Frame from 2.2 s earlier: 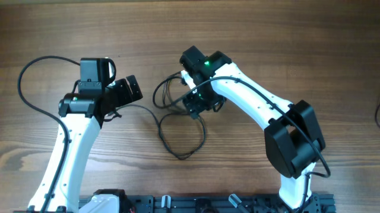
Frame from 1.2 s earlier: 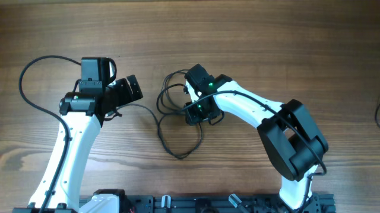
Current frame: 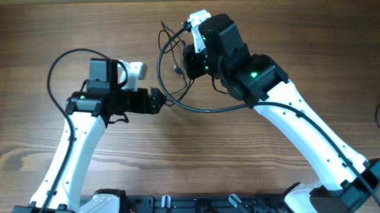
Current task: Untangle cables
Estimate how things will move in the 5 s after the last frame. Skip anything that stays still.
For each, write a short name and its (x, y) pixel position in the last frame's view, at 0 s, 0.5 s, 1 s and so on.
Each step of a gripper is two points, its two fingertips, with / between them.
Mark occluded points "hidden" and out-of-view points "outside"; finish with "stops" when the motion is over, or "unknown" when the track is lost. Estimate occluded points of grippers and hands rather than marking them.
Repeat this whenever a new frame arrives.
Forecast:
first black cable: (177, 66) (180, 77) (183, 87) (186, 98) (189, 118) (187, 118) (187, 119) (185, 88) (179, 30) (230, 42) (296, 73)
second black cable: (178, 72) (181, 83) (183, 93) (186, 104) (191, 121) (191, 121) (191, 121) (195, 100) (212, 97) (216, 97) (216, 97)
robot's left gripper: (143, 96)/(166, 99) (173, 99)/(177, 102) (174, 94)/(177, 96) (176, 91)/(176, 91) (146, 82)/(171, 87) (112, 93)/(140, 83) (112, 94)/(140, 84) (112, 97)/(140, 86) (150, 96)/(172, 97) (160, 98)/(183, 104) (158, 100)/(182, 106)
robot's right gripper: (185, 50)/(186, 50) (194, 39)/(194, 39) (182, 43)/(183, 43) (175, 48)/(181, 46) (214, 98)/(229, 94) (204, 127)/(217, 124) (202, 133)/(207, 131) (178, 81)/(178, 81) outside outside outside

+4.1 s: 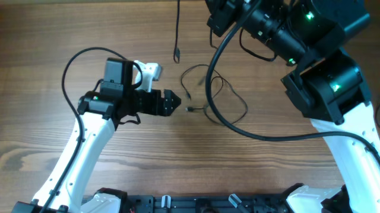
first black cable: (178, 18) (243, 48) (309, 79) (374, 109) (374, 113) (374, 116) stops
robot's left gripper: (159, 98)/(180, 102) (159, 98)/(183, 104) (158, 100)/(182, 106) (158, 100)/(182, 106) (158, 100)/(182, 106) (115, 90)/(143, 80) (112, 94)/(140, 83) stops
robot's right gripper: outside outside outside outside (362, 70)/(369, 97) (227, 76)/(249, 68) (209, 88)/(219, 69) (219, 86)/(229, 69) (229, 91)/(239, 73) (216, 85)/(229, 70) (209, 83)/(223, 66)

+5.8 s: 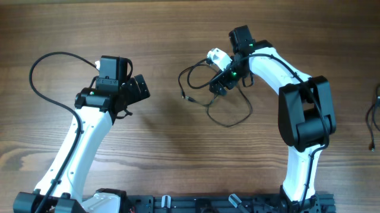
second black cable: (217, 97) (220, 103) (293, 62) (356, 85) (371, 106) (365, 104) (365, 106) (370, 111) (374, 115) stops
robot's left gripper: (114, 97)/(142, 87) (114, 97)/(142, 87) (114, 97)/(142, 87) (114, 98)/(142, 88) (117, 99)/(144, 89) (118, 99)/(145, 89) (118, 99)/(146, 89) (118, 99)/(146, 89) (118, 98)/(146, 88) (121, 99)/(149, 92) (103, 93)/(136, 87)
robot's right gripper: (211, 90)/(224, 74) (216, 84)/(216, 84) (263, 16)/(263, 16) outside outside (308, 77)/(317, 81) (334, 86)/(334, 86) outside outside (284, 78)/(310, 74) (266, 188)/(301, 157)

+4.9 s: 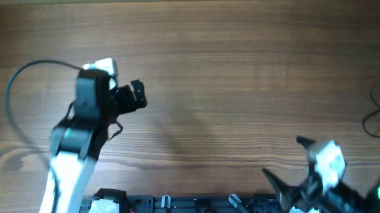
robot's left gripper: (111, 92)/(142, 85) (94, 107)/(128, 102) (94, 107)/(129, 103) (94, 109)/(129, 105) (92, 109)/(128, 105) (88, 109)/(124, 105) (77, 165)/(113, 169) (94, 145)/(127, 148) (122, 104)/(150, 118) (116, 114)/(144, 115) (115, 113)/(144, 115)
robot's right gripper: (265, 167)/(297, 138) outside/(321, 195) (265, 124)/(304, 104) (257, 119)/(286, 106) stops

